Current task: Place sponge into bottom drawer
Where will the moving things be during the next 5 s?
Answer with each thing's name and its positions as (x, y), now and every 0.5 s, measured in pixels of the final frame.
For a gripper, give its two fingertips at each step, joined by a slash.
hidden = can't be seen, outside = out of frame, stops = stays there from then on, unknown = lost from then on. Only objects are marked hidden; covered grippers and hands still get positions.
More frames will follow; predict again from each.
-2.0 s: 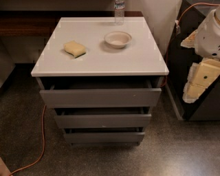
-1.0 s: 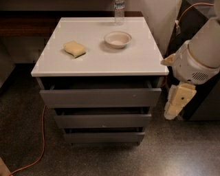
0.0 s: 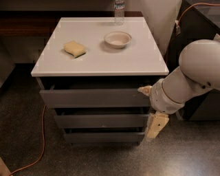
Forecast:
robot gripper: (139, 90)/(148, 140) (135, 95)/(146, 144) (131, 102)/(141, 149) (126, 114)/(136, 156) (123, 119)/(132, 158) (121, 124)/(130, 160) (122, 130)/(130, 164) (120, 131)/(129, 165) (118, 132)/(126, 164) (115, 133)/(123, 163) (114, 133)/(122, 162)

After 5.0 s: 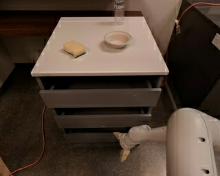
robot gripper: (114, 133)/(122, 162) (112, 132)/(119, 159) (111, 131)/(116, 156) (112, 131)/(114, 151) (112, 131)/(113, 145) (112, 131)/(112, 140) stops

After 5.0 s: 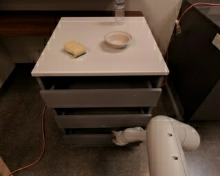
grey drawer: (104, 133) (104, 134) (104, 134) (104, 136) (104, 138) (104, 140) (104, 141) stops
robot gripper: (112, 132)/(113, 140) (112, 133)/(113, 141) (112, 133)/(113, 142) (113, 137)/(113, 145) (112, 140)/(113, 149) (112, 144)/(113, 154) (112, 146)/(113, 156) (111, 148)/(112, 157) (107, 148)/(111, 163) (105, 147)/(110, 163) (107, 146)/(110, 154)

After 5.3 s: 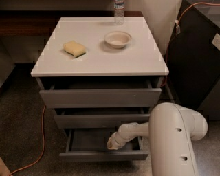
grey drawer: (104, 143) (104, 143) (104, 143) (104, 143) (104, 145) (104, 147) (104, 149) (104, 151) (104, 153) stops
robot gripper: (108, 146)/(109, 149) (107, 147)/(108, 149) (107, 147)/(108, 150) (106, 149)/(108, 151) (106, 153)/(107, 155) (106, 156)/(107, 159) (105, 159)/(107, 162) (104, 163)/(106, 165) (103, 167)/(105, 169) (102, 162)/(104, 165) (101, 156)/(103, 159)

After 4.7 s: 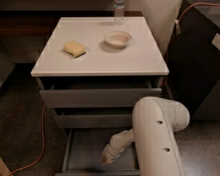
robot gripper: (102, 161)/(103, 163) (101, 154)/(103, 156) (100, 147)/(102, 150) (97, 136)/(103, 147) (92, 117)/(107, 150) (94, 114)/(107, 149) (96, 107)/(107, 144) (94, 94)/(106, 134) (90, 86)/(105, 127) (86, 80)/(104, 122) (86, 76)/(103, 120)

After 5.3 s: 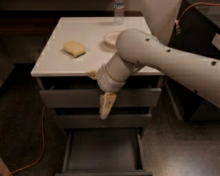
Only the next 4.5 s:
yellow sponge: (75, 49) (75, 49) (75, 49) (75, 49) (75, 49) (75, 48) (75, 46) (73, 43) (70, 45) (67, 47)
robot gripper: (86, 74)/(103, 118) (88, 61)/(96, 102) (90, 47)/(88, 85) (90, 39)/(83, 73) (90, 35)/(79, 64) (87, 34)/(76, 58) (80, 37)/(73, 56) (75, 37)/(71, 51) (71, 39)/(68, 52) (67, 42)/(65, 55)

